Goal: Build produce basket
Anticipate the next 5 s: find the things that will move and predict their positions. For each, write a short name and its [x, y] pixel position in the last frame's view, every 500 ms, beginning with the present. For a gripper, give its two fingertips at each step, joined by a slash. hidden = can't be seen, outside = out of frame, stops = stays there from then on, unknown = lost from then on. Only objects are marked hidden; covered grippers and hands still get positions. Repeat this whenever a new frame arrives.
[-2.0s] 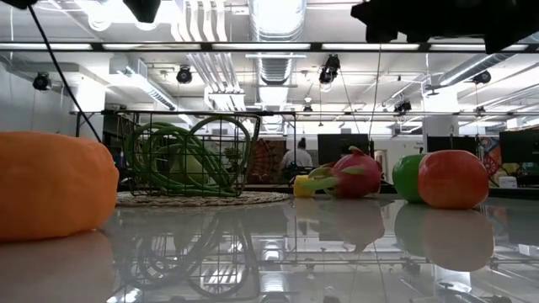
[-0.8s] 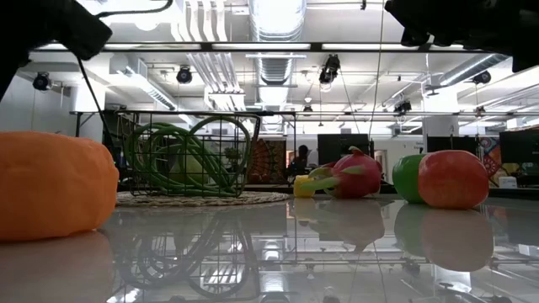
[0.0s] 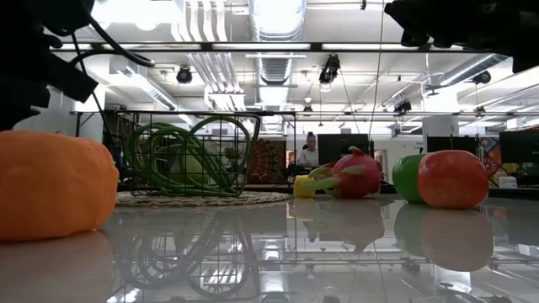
watermelon slice: hidden hidden [10, 140] [66, 32] [196, 32] [213, 63] [213, 102] [199, 142] [190, 160] [190, 165] [190, 168]
robot's left gripper: outside outside outside [98, 18]/[98, 17] [215, 24]/[215, 23] [225, 62]/[225, 62] [223, 90]/[223, 90] [208, 142]/[208, 143] [200, 158]/[199, 159] [202, 154]/[200, 157] [224, 112]/[223, 113]

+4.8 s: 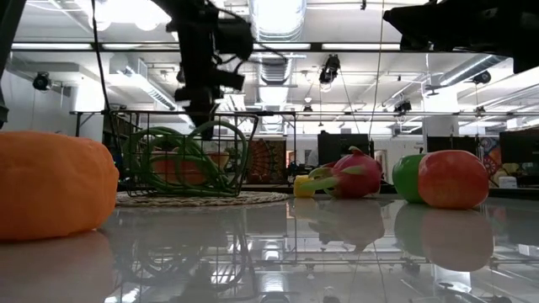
pink dragon fruit: [349, 176] [349, 176] [349, 176] [349, 176] [349, 176] [349, 176] [350, 177] [353, 177] [361, 168] [346, 113] [305, 97]
robot's left gripper: [210, 135]/[208, 137] [252, 67]/[251, 66] [258, 26]/[253, 26] outside outside outside outside outside outside outside outside
robot's right gripper: [391, 8]/[388, 9] [386, 15]/[383, 16] [376, 43]/[373, 45] [342, 77]/[340, 79] [337, 132]/[330, 126] [331, 168]/[319, 161] [335, 184]/[324, 177] [334, 190]/[329, 186] [335, 180]/[335, 180] [320, 109]/[320, 109] [287, 34]/[287, 34]

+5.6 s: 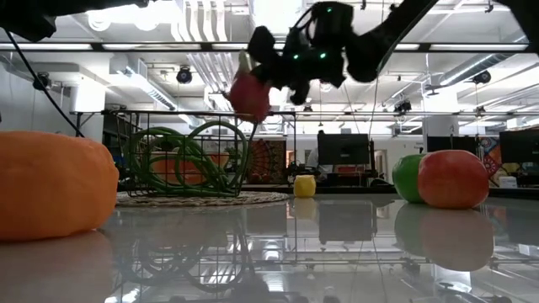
pink dragon fruit: [249, 93] [235, 111] [221, 129] [215, 139] [214, 144] [213, 149] stops
robot's left gripper: outside outside outside outside outside outside outside outside [269, 22]/[272, 20] [275, 50]/[277, 48] outside
robot's right gripper: [251, 70]/[251, 71] [229, 83]/[229, 83] [221, 110]/[221, 110] [219, 113]/[220, 114] [215, 108]/[224, 115] [220, 92]/[232, 99] [252, 57]/[261, 61] [318, 65]/[314, 70] [339, 30]/[334, 33] [330, 75]/[335, 78] [302, 116]/[318, 119]

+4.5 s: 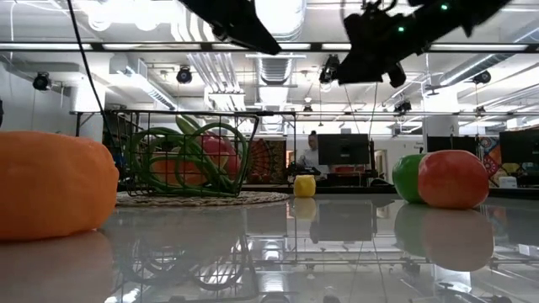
yellow lemon: [304, 186] [304, 186] [304, 186] [305, 180] [307, 169] [306, 140] [296, 56] [307, 47] [307, 46] [302, 54] [260, 83]
robot's left gripper: [275, 50]/[277, 48] outside outside outside outside outside outside [272, 16]/outside [306, 32]/[313, 14] [308, 28]/[310, 21] [253, 71]/[257, 70]
robot's right gripper: [330, 75]/[335, 78] [302, 116]/[318, 119] [291, 160]/[310, 161] [294, 176]/[313, 176] [299, 181]/[308, 181] [302, 138]/[307, 138] [303, 39]/[303, 44] [314, 38]/[313, 43] [315, 39]/[313, 44] [315, 40]/[313, 47] [340, 54]/[338, 66]

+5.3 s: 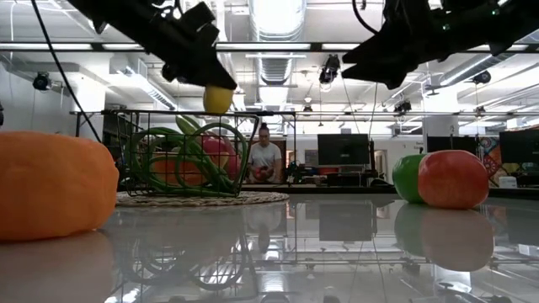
yellow lemon: [218, 97] [222, 148] [220, 181] stops
green apple: [418, 178] [418, 178] [418, 178] [418, 178] [418, 178] [418, 178] [392, 149] [366, 119] [330, 88] [263, 64] [242, 100]
robot's left gripper: [230, 88]/[234, 87] [243, 115]/[248, 114] [242, 106]/[253, 106] [246, 25]/[251, 21] [236, 27]/[241, 26] [234, 29]/[239, 29] [234, 28]/[239, 27] [217, 8]/[223, 6] outside outside outside
robot's right gripper: [343, 57]/[341, 69] [339, 63]/[338, 76] [336, 59]/[337, 76] [349, 90]/[361, 103] [388, 137]/[411, 136] [404, 162]/[427, 155] [415, 172]/[435, 165] [407, 157]/[424, 153] [327, 74]/[343, 84] [263, 54]/[274, 63] [237, 90]/[246, 92]

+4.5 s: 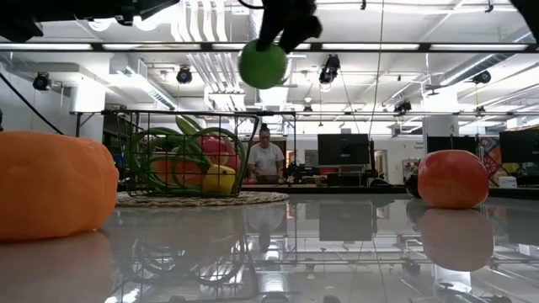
green apple: [263, 64] [242, 100] [231, 125] [227, 141] [224, 151] stops
dark round fruit: [420, 185] [420, 185] [420, 185] [420, 185] [420, 185] [420, 185] [420, 185] [420, 185] [420, 185] [420, 185] [411, 171]
robot's right gripper: [263, 54]/[274, 63] [237, 90]/[246, 92] [232, 121]/[239, 121] [228, 134]/[237, 133] [236, 95]/[244, 99] [274, 57]/[282, 69] [315, 83]/[327, 91] [373, 139]/[391, 136] [410, 171]/[428, 161] [413, 187]/[432, 176] [414, 185]/[426, 178]

